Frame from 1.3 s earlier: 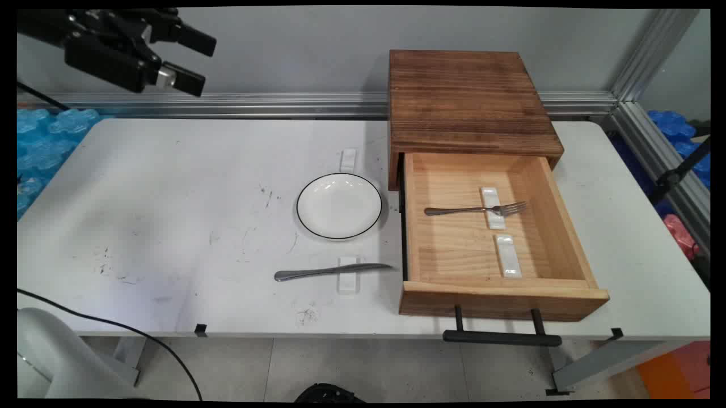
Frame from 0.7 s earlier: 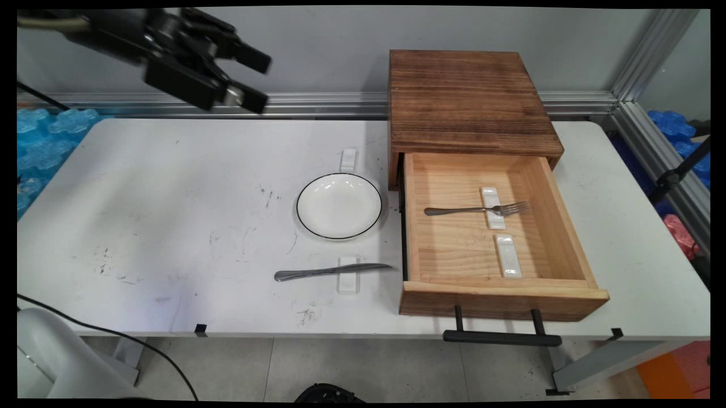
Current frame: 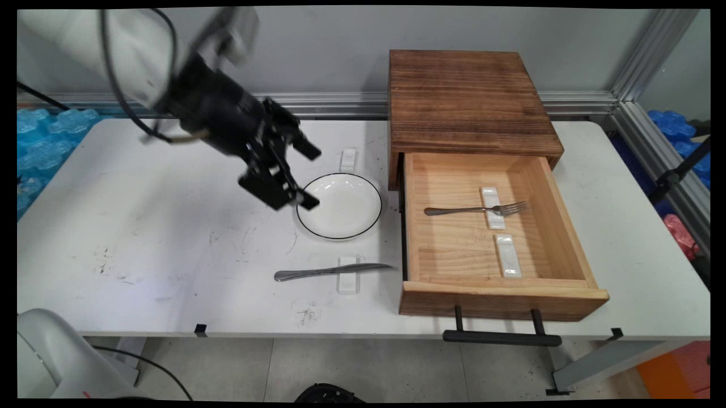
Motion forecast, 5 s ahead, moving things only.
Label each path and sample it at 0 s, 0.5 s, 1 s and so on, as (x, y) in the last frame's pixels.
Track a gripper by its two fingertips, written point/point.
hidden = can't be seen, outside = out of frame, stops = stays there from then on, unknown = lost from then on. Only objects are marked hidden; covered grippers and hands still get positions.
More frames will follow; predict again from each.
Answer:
silver table knife: (334, 271) (334, 271) (334, 271) (334, 271) (334, 271) (334, 271) (333, 271) (332, 270) (332, 270) (327, 266) (326, 251)
black robot gripper: (315, 205)/(318, 155) (313, 245)/(315, 197) (311, 269)/(313, 222) (312, 285)/(314, 238) (314, 293)/(317, 246) (316, 296)/(320, 250) (317, 294)/(321, 254) (317, 287)/(319, 260) (317, 279)/(318, 266) (313, 272)/(314, 264) (313, 257)/(313, 249)

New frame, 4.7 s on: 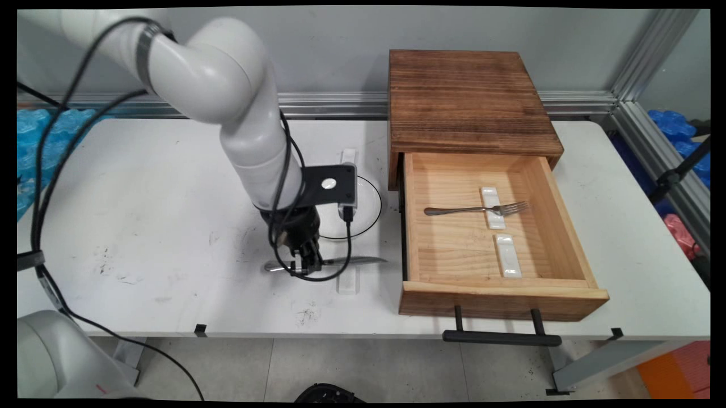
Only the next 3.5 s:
silver table knife: (323, 263) (328, 241) (380, 227) (435, 214) (485, 206) (498, 227) (501, 241) (497, 244)
black robot gripper: (311, 269)/(312, 261) (314, 246)/(314, 239) (369, 233)/(368, 226) (427, 221)/(425, 212) (480, 212)/(476, 204) (497, 233)/(493, 225) (499, 247)/(496, 239) (497, 254)/(494, 245)

